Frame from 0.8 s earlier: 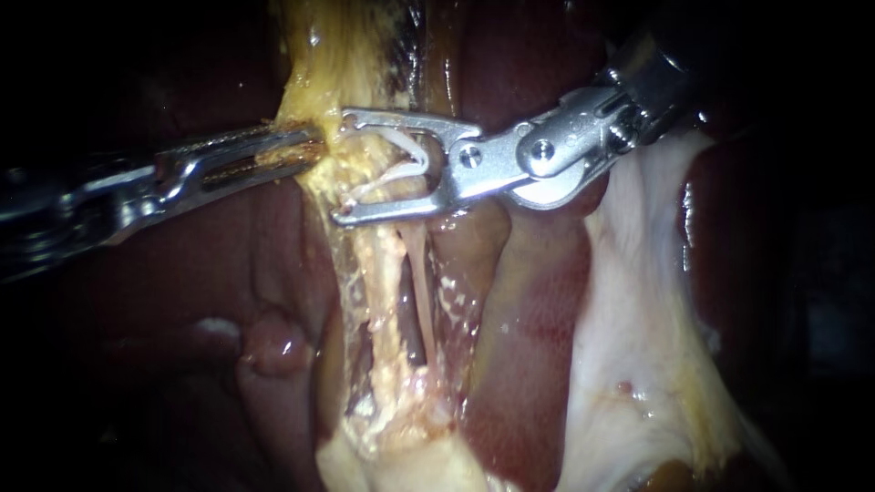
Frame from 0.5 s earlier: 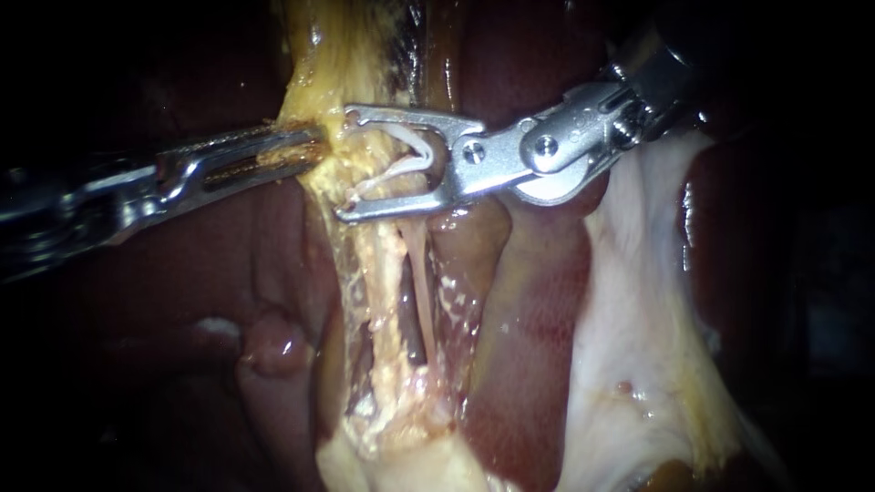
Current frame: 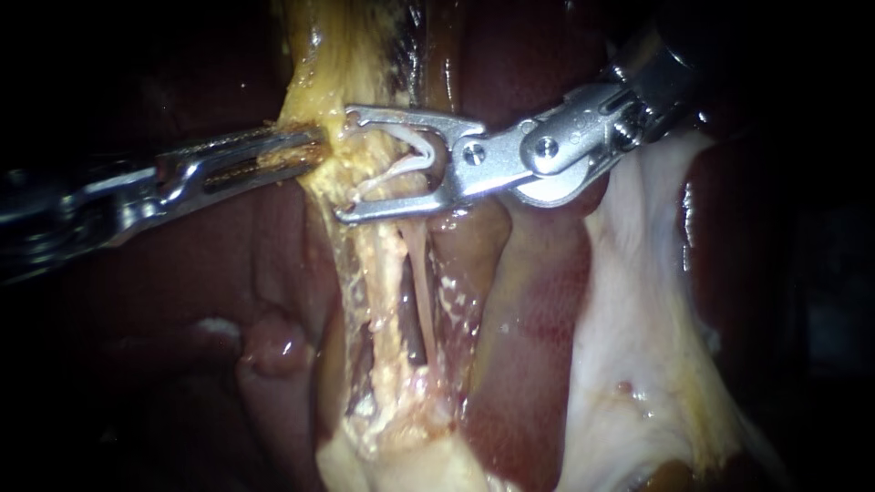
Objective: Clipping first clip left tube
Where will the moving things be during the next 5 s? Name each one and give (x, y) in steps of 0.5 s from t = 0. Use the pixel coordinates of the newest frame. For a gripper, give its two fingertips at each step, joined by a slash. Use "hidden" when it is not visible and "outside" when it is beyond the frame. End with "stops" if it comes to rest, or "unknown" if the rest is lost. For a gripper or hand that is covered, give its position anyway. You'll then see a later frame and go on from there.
white surgical clip: (391, 159) (392, 172) (402, 220) (414, 271) (423, 316) (419, 324) (405, 339) (398, 358) (376, 364) (366, 360) (362, 355)
yellow gallbladder tissue: (358, 102) (343, 100) (339, 99) (336, 98) (333, 99) stops
thick pale duct: (386, 312) (375, 307) (373, 306) (369, 303) (365, 301) (364, 301) (367, 302) (364, 303) (357, 303) stops
left gripper: (323, 133)/(327, 150) (291, 116)/(295, 137) (287, 112)/(291, 134) (283, 111)/(287, 133) (280, 112)/(284, 134) (278, 117)/(282, 139) stops
right gripper: (346, 111)/(338, 215) (347, 124)/(347, 228) (356, 180)/(355, 267) (370, 235)/(370, 316) (382, 281)/(385, 362) (381, 290)/(382, 369) (370, 307)/(367, 384) (364, 335)/(366, 409) (334, 346)/(341, 409) (321, 350)/(325, 388) (316, 353)/(316, 369)

